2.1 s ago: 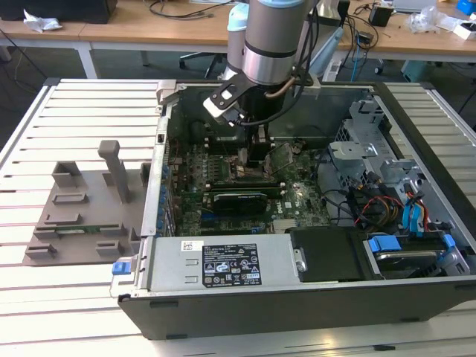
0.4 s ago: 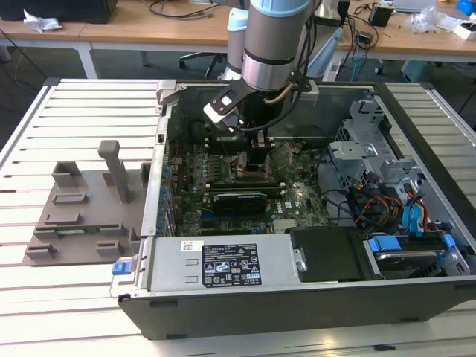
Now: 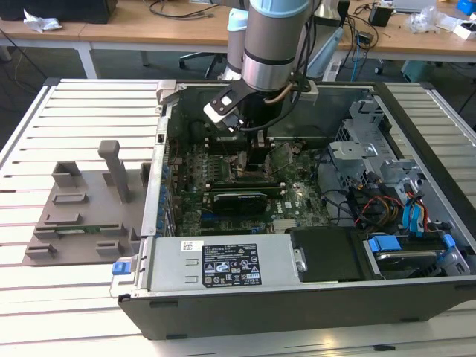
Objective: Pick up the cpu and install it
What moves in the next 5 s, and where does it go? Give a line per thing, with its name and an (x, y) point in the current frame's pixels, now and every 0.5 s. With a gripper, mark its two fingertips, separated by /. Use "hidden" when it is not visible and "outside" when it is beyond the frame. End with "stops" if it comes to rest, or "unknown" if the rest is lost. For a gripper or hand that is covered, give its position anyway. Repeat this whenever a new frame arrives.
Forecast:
gripper: (250, 170)/(248, 154) (250, 171)/(248, 155) (250, 171)/(247, 156) (248, 173)/(246, 158) (248, 175)/(246, 160) (248, 175)/(246, 160) (248, 175)/(246, 161) (249, 176)/(246, 159) (249, 172)/(246, 155) (249, 166)/(247, 158) (247, 164)/(247, 164)

